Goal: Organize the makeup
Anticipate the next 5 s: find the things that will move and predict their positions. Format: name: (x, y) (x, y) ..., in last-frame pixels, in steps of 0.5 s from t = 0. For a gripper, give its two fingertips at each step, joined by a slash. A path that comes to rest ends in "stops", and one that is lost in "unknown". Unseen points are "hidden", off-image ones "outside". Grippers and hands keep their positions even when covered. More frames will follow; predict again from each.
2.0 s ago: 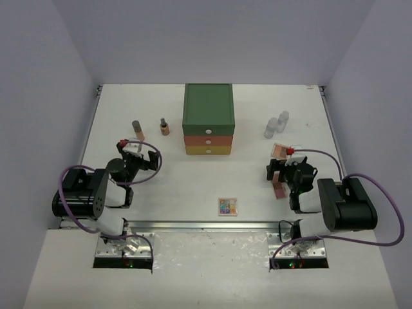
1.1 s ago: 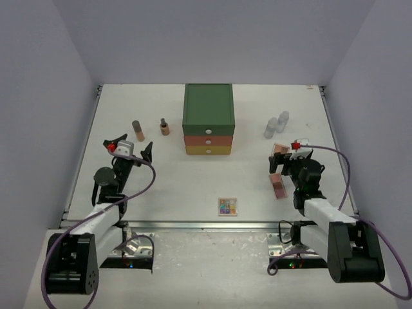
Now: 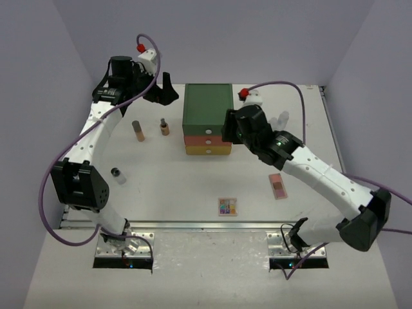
green drawer: (209, 115) (209, 115) (209, 115) (209, 115) (209, 118) (210, 125) (211, 134) (212, 142) stops
robot's left gripper: (161, 89)/(177, 96) (166, 94)/(183, 100) (168, 95)/(186, 101) (174, 99)/(191, 106) (174, 100)/(191, 107) (174, 101)/(191, 108) (173, 100)/(190, 109) (173, 101)/(190, 110) (174, 101)/(191, 110) (175, 102)/(191, 111) (183, 100)/(196, 108)
robot's right gripper: (223, 129)/(236, 129) (208, 132)/(218, 131) (203, 130)/(211, 129) (206, 129)/(212, 129) (207, 130)/(211, 129) (208, 150)/(212, 150) (208, 163)/(220, 160) (208, 178)/(224, 166) (205, 151)/(221, 138) (229, 107)/(242, 108) (223, 120)/(232, 123)

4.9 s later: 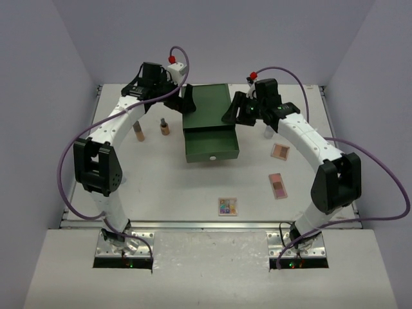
long pink blush palette: (278, 186) (278, 186) (278, 186) (278, 186) (278, 186) (278, 186) (274, 187) (276, 164) (223, 102) (198, 136) (203, 147)
robot's left gripper: (182, 100)/(196, 109) (185, 97)/(198, 105) (176, 71)/(193, 82) (109, 61)/(133, 69) (109, 96)/(131, 103) (109, 95)/(131, 102) (107, 92)/(130, 101) (107, 93)/(130, 102) (117, 93)/(138, 101) stops
robot's right gripper: (223, 119)/(232, 122) (223, 122)/(231, 125) (225, 115)/(239, 117) (267, 110)/(285, 115) (270, 175)/(288, 181) (269, 180)/(286, 183) (269, 187)/(278, 188) (271, 162)/(279, 162) (215, 110)/(221, 100) (201, 144)/(203, 133) (202, 145)/(206, 126)

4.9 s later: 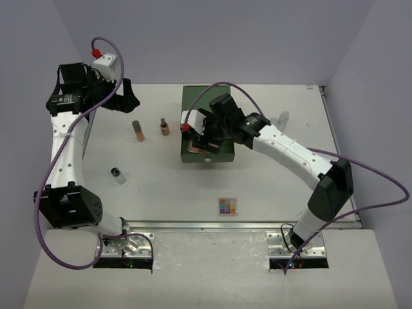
square brown eyeshadow palette: hidden (280, 152) (280, 152) (280, 152) (280, 152) (286, 160) hidden (205, 135) (204, 137) (205, 137) (208, 142)
robot's left gripper: (119, 95)/(139, 103) (119, 96)/(139, 103) (119, 97)/(139, 105) (116, 97)/(137, 105) (115, 97)/(136, 105) (115, 97)/(136, 105) (118, 93)/(139, 101) (134, 95)/(154, 106) (134, 98)/(154, 109) (134, 100)/(154, 111) (134, 101)/(153, 112)
robot's right gripper: (202, 147)/(205, 128) (203, 104)/(221, 86) (282, 131)/(302, 143) (272, 142)/(290, 151) (272, 151)/(287, 158) (277, 159)/(289, 165) (271, 125)/(286, 130) (207, 139)/(222, 133) (204, 142)/(211, 127) (209, 144)/(210, 128) (211, 150)/(210, 130)

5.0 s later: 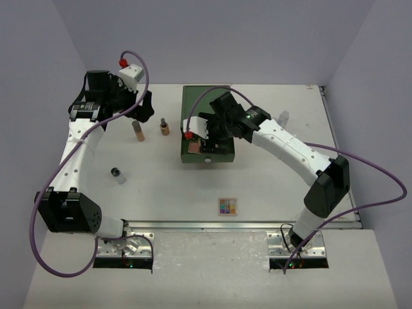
robot's left gripper: (134, 101)/(153, 112) (134, 100)/(153, 112) (135, 100)/(155, 110) (135, 100)/(155, 110) (136, 100)/(156, 110) (138, 103)/(157, 112) (136, 101)/(156, 111) (135, 96)/(155, 106) (140, 96)/(158, 107) (154, 99)/(171, 109) (158, 94)/(175, 104)
robot's right gripper: (211, 150)/(211, 130) (208, 137)/(211, 114) (231, 124)/(253, 118) (229, 203)/(252, 197) (218, 210)/(240, 205) (220, 209)/(236, 206) (225, 210)/(239, 204) (193, 201)/(203, 185) (189, 124)/(206, 118) (201, 143)/(218, 139) (195, 138)/(217, 132)

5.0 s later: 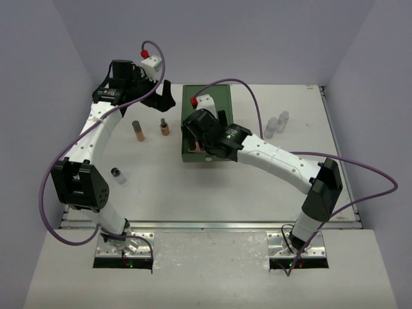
green drawer: (208, 142) (208, 142) (208, 142) (208, 138) (207, 126) (206, 116) (204, 113) stops
robot's left gripper: (158, 94)/(175, 104) (165, 88)/(182, 99) (171, 92)/(187, 102) (171, 93)/(187, 104) (172, 93)/(188, 104) (174, 94)/(190, 106) (175, 96)/(190, 108) (175, 97)/(190, 109) (179, 101)/(194, 112) stops
robot's right gripper: (195, 138)/(217, 132) (206, 142)/(225, 137) (212, 174)/(223, 172) (218, 158)/(222, 158) (212, 142)/(216, 142) (211, 133)/(215, 133) (210, 129)/(214, 130) (206, 138)/(217, 137) (200, 139)/(208, 138) stops

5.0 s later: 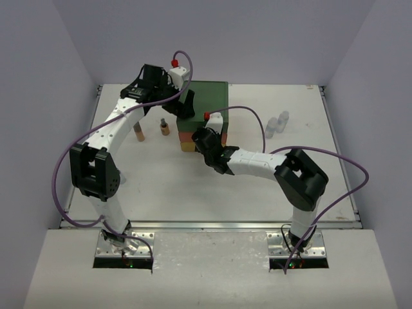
red drawer: (203, 123) (203, 123) (203, 122) (203, 121) (203, 132) (204, 148) stops
robot's left gripper: (180, 103)/(195, 114) (180, 103)/(195, 114) (180, 103)/(194, 114) (180, 103)/(195, 114) (180, 104)/(195, 115) (180, 103)/(195, 115) (178, 97)/(193, 109) (154, 81)/(172, 98) (113, 150)/(129, 166) (110, 167)/(126, 179) (109, 169)/(122, 177)
robot's right gripper: (200, 139)/(210, 140) (200, 138)/(207, 138) (198, 136)/(206, 136) (202, 135)/(204, 136) (203, 151)/(206, 150) (203, 168)/(207, 166) (202, 176)/(218, 167) (211, 195)/(225, 180) (213, 194)/(227, 178) (217, 187)/(232, 172) (218, 186)/(233, 170)

